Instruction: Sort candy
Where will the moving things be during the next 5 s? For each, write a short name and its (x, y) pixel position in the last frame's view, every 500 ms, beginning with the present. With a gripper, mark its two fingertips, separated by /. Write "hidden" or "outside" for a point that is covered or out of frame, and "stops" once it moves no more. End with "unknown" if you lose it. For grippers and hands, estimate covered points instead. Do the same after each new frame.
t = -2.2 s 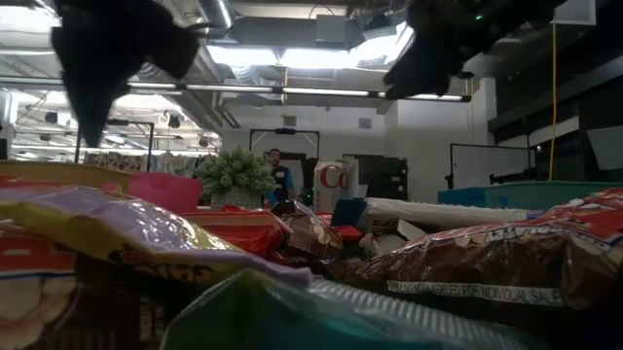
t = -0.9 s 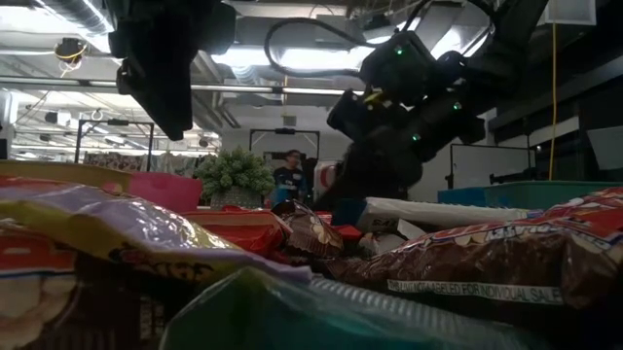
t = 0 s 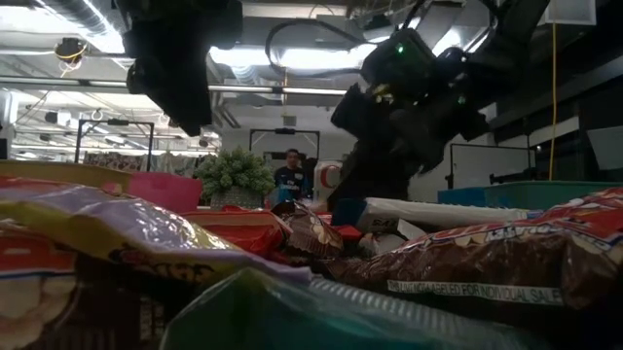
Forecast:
yellow candy packet: hidden (356, 128) (426, 88) hidden hidden hidden hidden hidden hidden hidden hidden
robot's left gripper: (198, 136)/(207, 126) (219, 132)/(230, 125) (246, 123)/(257, 115) (278, 105)/(288, 95) (278, 105)/(288, 95) (279, 104)/(289, 95) (282, 102)/(292, 92) (274, 94)/(281, 79) (271, 90)/(278, 74) stops
robot's right gripper: (318, 209)/(317, 209) (364, 99)/(364, 99) (436, 85)/(436, 85) (487, 123)/(487, 123) (488, 126)/(489, 123) (425, 91)/(429, 95) (350, 96)/(354, 99) (307, 136)/(312, 135) (284, 166)/(292, 163) (288, 188)/(295, 183) (283, 191)/(290, 185)

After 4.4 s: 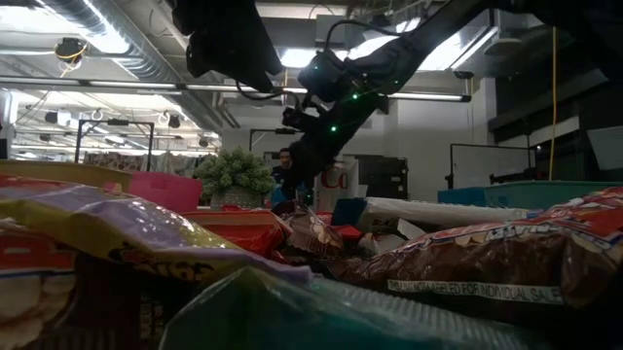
robot's right gripper: (285, 186)/(293, 181) (286, 190)/(293, 184) (287, 195)/(294, 189) (300, 214)/(308, 207) (298, 223)/(305, 219) (289, 211)/(295, 210) (282, 193)/(290, 187) (283, 195)/(292, 189) (289, 199)/(298, 194) (298, 208)/(309, 204) (297, 219)/(307, 216)

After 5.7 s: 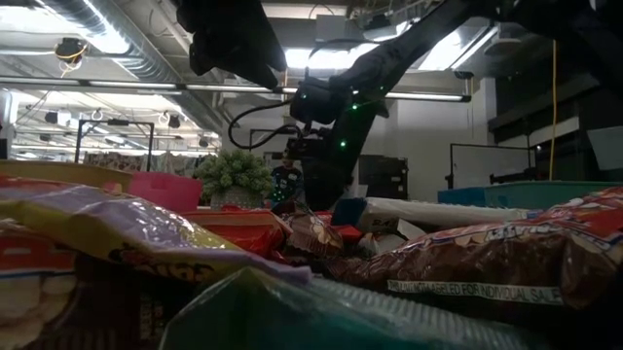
small red candy packet: hidden hidden hidden hidden hidden (268, 172) (215, 117) (162, 80) hidden hidden hidden
robot's left gripper: (277, 85)/(285, 69) (277, 85)/(284, 69) (278, 84)/(285, 68) (278, 84)/(286, 67) (278, 84)/(285, 67) (265, 29)/(267, 4) outside outside outside outside outside
robot's right gripper: (309, 223)/(313, 219) (323, 225)/(319, 223) (308, 197)/(303, 187) (308, 222)/(304, 213) (309, 225)/(307, 221) (309, 202)/(308, 201) (216, 114)/(217, 112) (168, 84)/(172, 83) (162, 111)/(175, 108) (239, 126)/(244, 119) (338, 73)/(333, 78)

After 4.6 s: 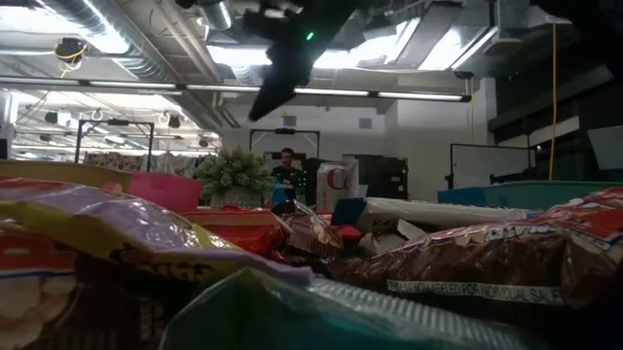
yellow Sour Patch packet: hidden hidden hidden hidden hidden hidden hidden hidden (354, 198) (368, 190) (386, 178)
robot's left gripper: outside (266, 15)/outside (284, 106)/(283, 97) (279, 187)/(279, 190) (277, 223)/(278, 230) (272, 241)/(273, 246) (271, 250)/(272, 252) (302, 238)/(302, 238) (346, 200)/(346, 200) (375, 165)/(375, 165) (392, 146)/(392, 146)
robot's right gripper: (254, 114)/(258, 108) (366, 62)/(358, 70) (448, 3)/(431, 21) (491, 77)/(476, 91) (477, 117)/(464, 127) (474, 114)/(461, 125) (471, 112)/(459, 123) (453, 100)/(443, 114) (410, 118)/(403, 128) (406, 153)/(395, 154) (402, 155)/(398, 155)

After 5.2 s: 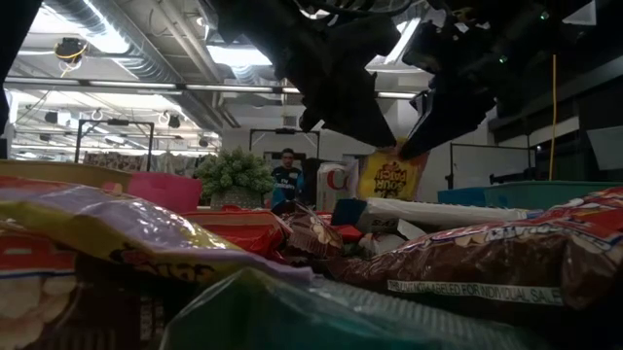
yellow Sour Patch packet: (391, 175) (409, 164) (457, 148) (492, 152) hidden hidden hidden hidden hidden hidden hidden
robot's left gripper: (393, 145)/(393, 145) (392, 143)/(399, 140) (390, 144)/(403, 137) (391, 143)/(404, 136) (391, 143)/(404, 136) (391, 143)/(404, 136) (375, 159)/(386, 154) (359, 177)/(368, 175) (347, 225)/(355, 228) (342, 235)/(349, 237) (345, 233)/(348, 234)
robot's right gripper: (400, 155)/(400, 155) (421, 142)/(421, 142) (459, 111)/(459, 111) (503, 140)/(503, 140) (507, 145)/(507, 141) (504, 151)/(501, 140) (473, 124)/(472, 124) (462, 111)/(459, 117) (455, 101)/(451, 111) (452, 109)/(449, 117) (445, 107)/(438, 123)

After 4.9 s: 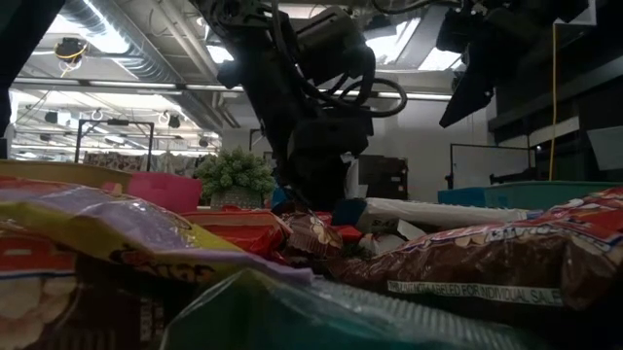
small red candy packet: hidden (342, 197) (242, 142) (144, 159) hidden hidden hidden hidden hidden hidden hidden
robot's left gripper: (344, 236)/(348, 237) (343, 202)/(345, 202) (240, 148)/(240, 149) (144, 166)/(145, 168) (145, 175)/(150, 181) (178, 176)/(187, 180) (178, 173)/(186, 176) (198, 141)/(206, 138) (223, 126)/(231, 118) (226, 120)/(234, 111) (231, 117)/(240, 107)
robot's right gripper: (448, 108)/(441, 123) (441, 112)/(434, 127) (453, 106)/(439, 124) (439, 86)/(424, 106) (435, 131)/(421, 144) (433, 201)/(417, 200) (442, 239)/(424, 234) (436, 238)/(426, 236) (431, 237)/(430, 237) (432, 215)/(432, 215) (428, 152)/(427, 153)

